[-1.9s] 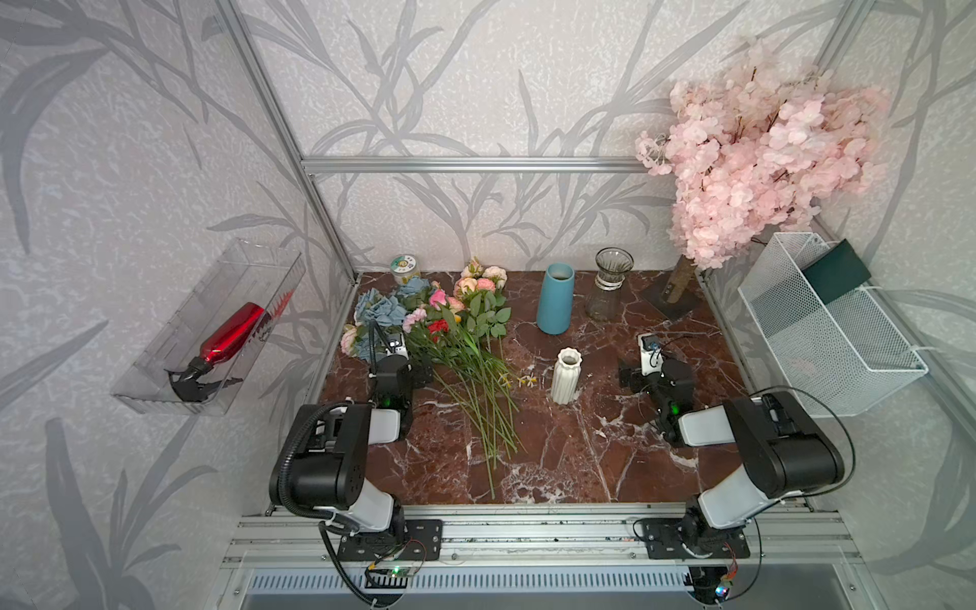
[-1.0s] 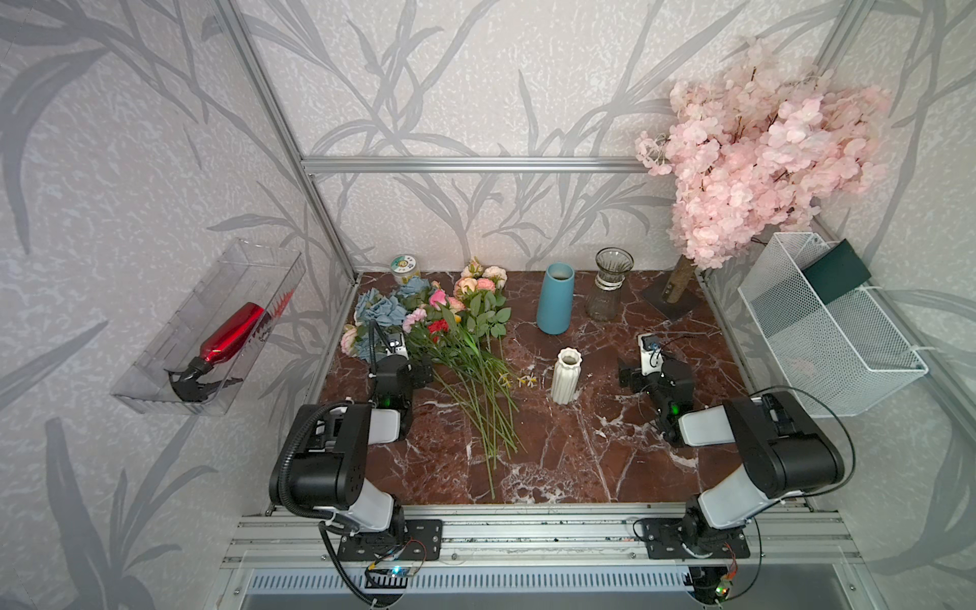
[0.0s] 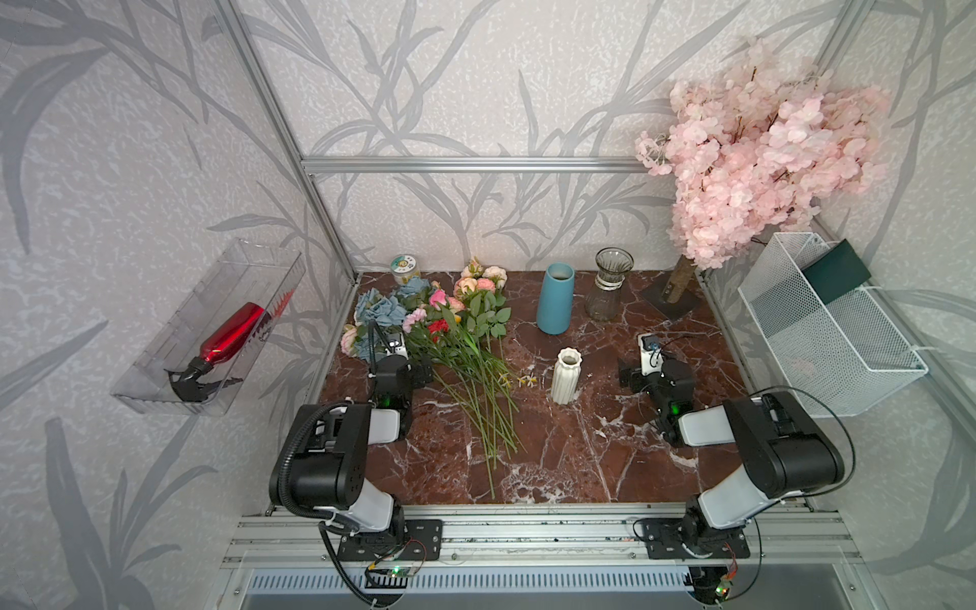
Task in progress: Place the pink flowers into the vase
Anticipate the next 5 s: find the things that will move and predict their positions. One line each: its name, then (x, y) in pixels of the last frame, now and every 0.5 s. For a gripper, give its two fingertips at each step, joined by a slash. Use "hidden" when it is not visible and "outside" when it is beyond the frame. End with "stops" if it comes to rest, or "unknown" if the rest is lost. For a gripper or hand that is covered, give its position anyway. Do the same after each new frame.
left gripper: (432, 368)/(432, 377) (432, 368)/(432, 377) (432, 369)/(432, 378) (431, 366)/(432, 375) (433, 355)/(435, 364) (434, 336)/(439, 345) (436, 318)/(442, 329) (440, 321)/(451, 330) (440, 344)/(454, 344) (437, 362)/(457, 354) (440, 364)/(451, 360)
right gripper: (619, 371)/(621, 383) (620, 371)/(621, 383) (621, 371)/(622, 383) (622, 365)/(624, 377) (624, 350)/(624, 363) (610, 328)/(609, 340) (594, 311)/(592, 322) (605, 309)/(604, 322) (592, 319)/(594, 334) (581, 327)/(584, 344) (578, 328)/(581, 345)

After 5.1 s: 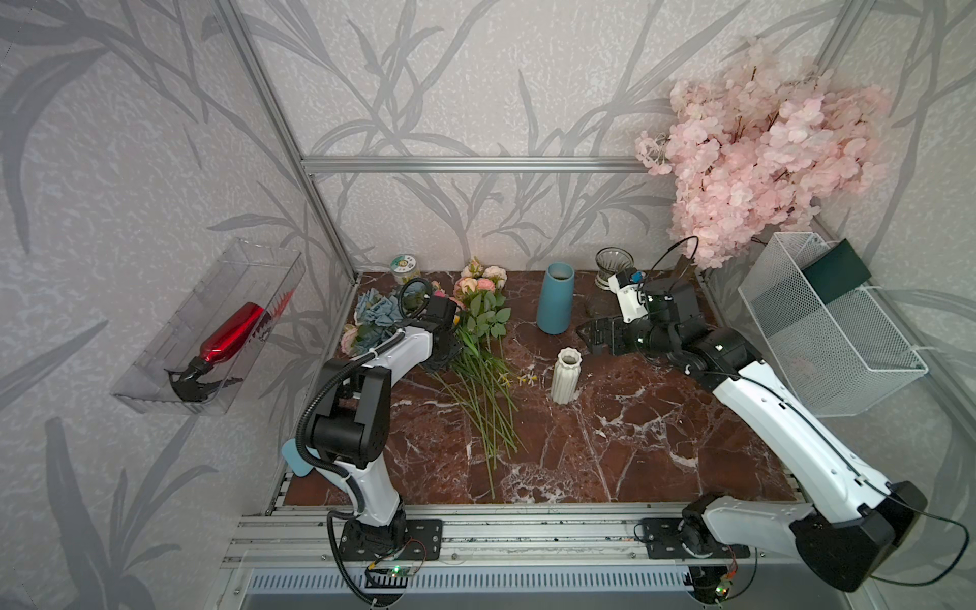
blue hydrangea stem: (400, 329) (407, 319) (379, 324) (372, 360) (372, 384) (373, 391) stops
pink flower stem: (445, 348) (445, 348) (433, 355) (430, 362) stops
left gripper: (441, 364)/(450, 361) (444, 361)/(448, 360) (425, 369)/(429, 368) (410, 406)/(415, 404) (406, 430)/(411, 429) (403, 436)/(414, 433) (396, 432)/(422, 426) (395, 410)/(421, 401) stops
right gripper: (578, 328)/(581, 345) (576, 329)/(580, 346) (559, 336)/(566, 353) (509, 351)/(520, 366) (465, 371)/(478, 382) (443, 382)/(458, 392) (433, 382)/(448, 392) (433, 377)/(448, 388) stops

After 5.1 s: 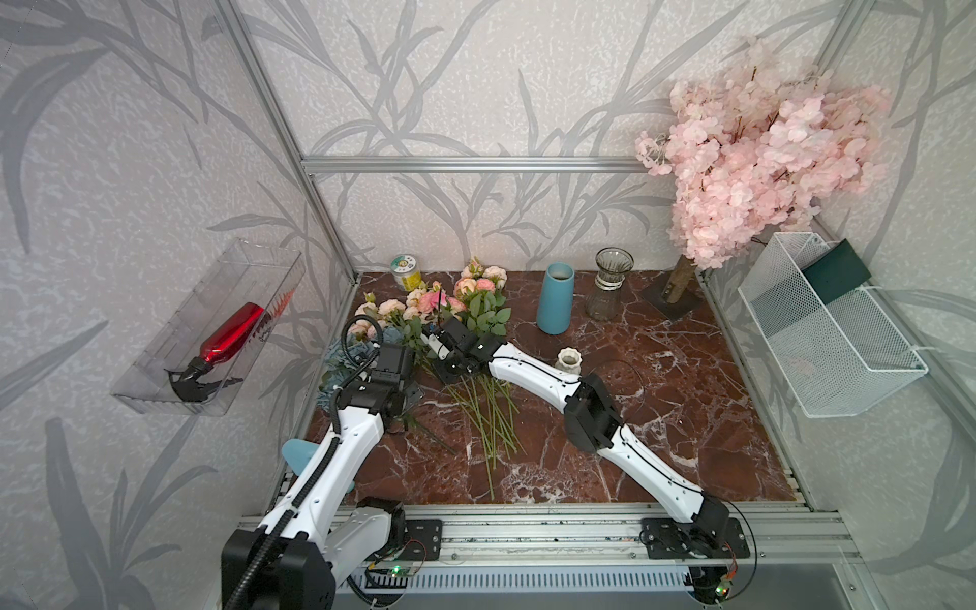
peach flower stem: (418, 345) (418, 345) (418, 345) (422, 350) (424, 342) (425, 331) (427, 320) (431, 310) (436, 301) (448, 296) (483, 310)
left gripper: (396, 403)/(421, 395) (396, 403)/(421, 395) (396, 403)/(421, 395) (399, 391)/(422, 384) (407, 371)/(425, 367) (416, 348)/(427, 349) (425, 325)/(430, 331) (431, 313)/(435, 318) (437, 301)/(441, 306) (451, 296)/(453, 300) (488, 313)/(488, 318)
right gripper: (436, 377)/(442, 381) (436, 377)/(442, 381) (436, 378)/(442, 383) (445, 379)/(452, 385) (449, 373)/(456, 381) (453, 365)/(458, 374) (456, 357)/(461, 368) (468, 348)/(473, 358) (480, 338)/(484, 349) (493, 321)/(497, 333) (504, 284)/(505, 298)

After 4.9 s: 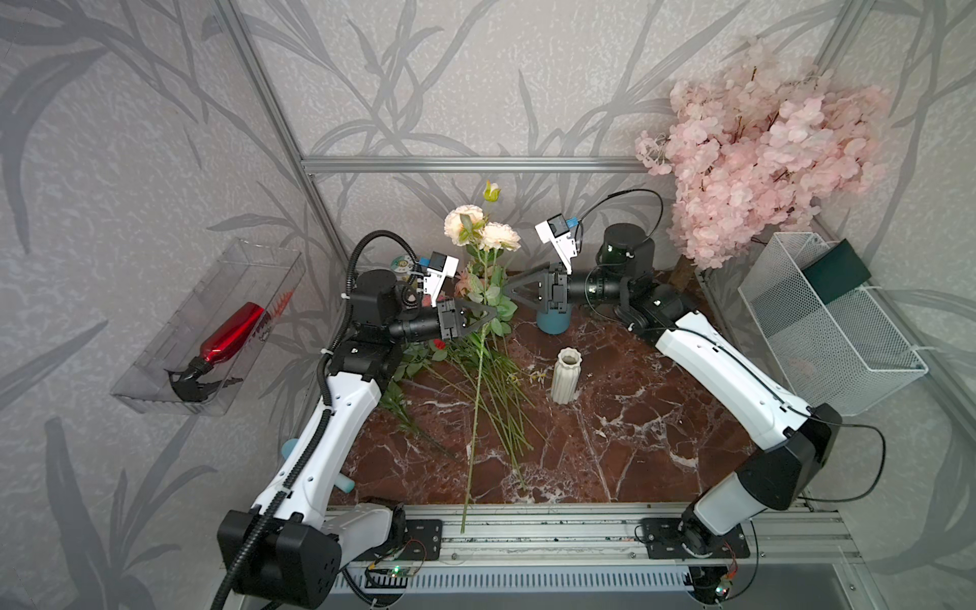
peach flower stem: (482, 310) (488, 310) (490, 311) (506, 296) (538, 240) (575, 183) (611, 141) (638, 125) (639, 132) (636, 155) (621, 189)
left gripper: (486, 313)/(486, 317) (494, 314)/(494, 319) (502, 316)/(502, 320) (496, 302)/(497, 316) (460, 302)/(465, 315) (455, 309)/(459, 323) stops
right gripper: (505, 284)/(506, 297) (500, 287)/(502, 300) (488, 281)/(490, 287) (499, 279)/(499, 284) (534, 246)/(535, 250) (571, 219)/(573, 223) (603, 201)/(606, 204) (628, 186)/(632, 188) (630, 185)/(635, 187) (628, 193)/(633, 194) (615, 206)/(619, 209)

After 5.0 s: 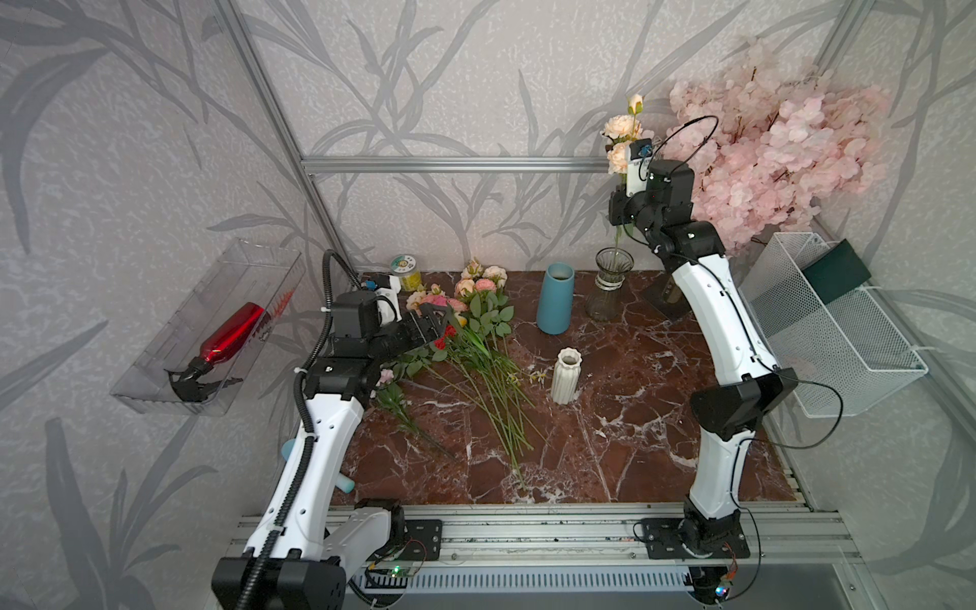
peach flower stem: (621, 189) (595, 194) (576, 198) (567, 204) stops
pink flower stem: (427, 366) (427, 366) (427, 366) (427, 366) (427, 366) (425, 364) (424, 351) (417, 318) (410, 305) (419, 296) (437, 289)
left gripper: (448, 310)/(453, 323) (444, 313)/(448, 326) (433, 328)/(438, 342) (423, 367)/(442, 357) (427, 383)/(451, 375) (435, 379)/(447, 374) (445, 368)/(449, 365) (446, 352)/(451, 350) (436, 348)/(441, 347) (441, 335)/(445, 336) (453, 322)/(455, 326)
right gripper: (615, 206)/(619, 209) (602, 213)/(607, 227) (613, 215)/(616, 232) (604, 263)/(609, 281) (587, 288)/(592, 305) (588, 289)/(593, 306) (588, 290)/(593, 307) (584, 289)/(589, 306) (574, 289)/(579, 306) (553, 296)/(559, 312) (542, 303)/(548, 318)

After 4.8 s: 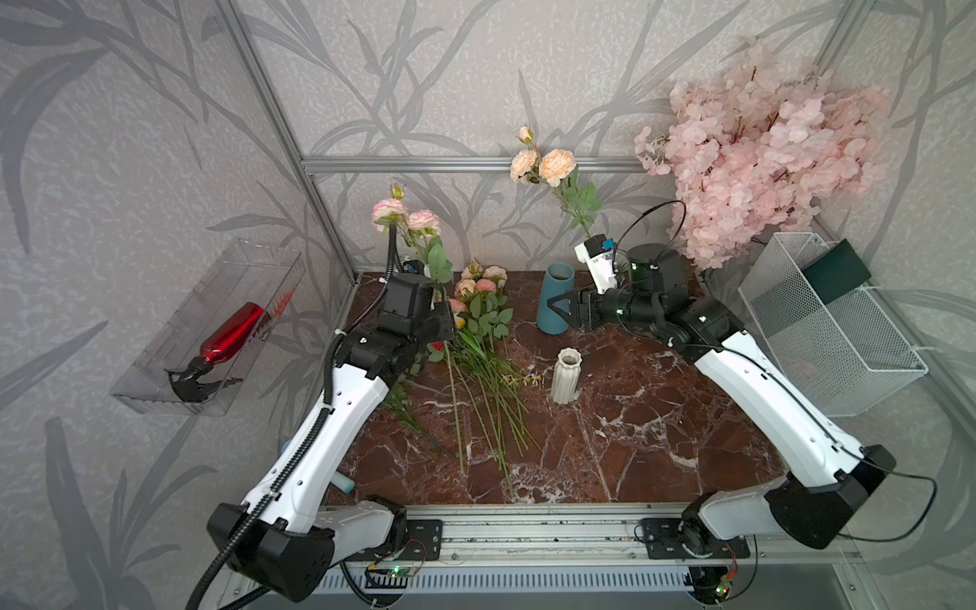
pink flower stem: (430, 291) (448, 286) (463, 281) (473, 279) (480, 280) (480, 279) (480, 279) (480, 282) (480, 288) (480, 291) (475, 284)
left gripper: (448, 326)/(451, 329) (459, 316)/(461, 320) (469, 309)/(470, 314) (478, 307)/(479, 311) (485, 305)/(486, 310) (485, 305)/(486, 310) (485, 305)/(486, 310) (486, 306)/(487, 312) (488, 308)/(490, 319) (463, 307)/(467, 321) (437, 312)/(442, 326)
right gripper: (546, 300)/(552, 316) (536, 306)/(542, 322) (523, 320)/(529, 334) (507, 329)/(512, 343) (493, 326)/(498, 339) (485, 326)/(488, 337) (482, 330)/(484, 337) stops

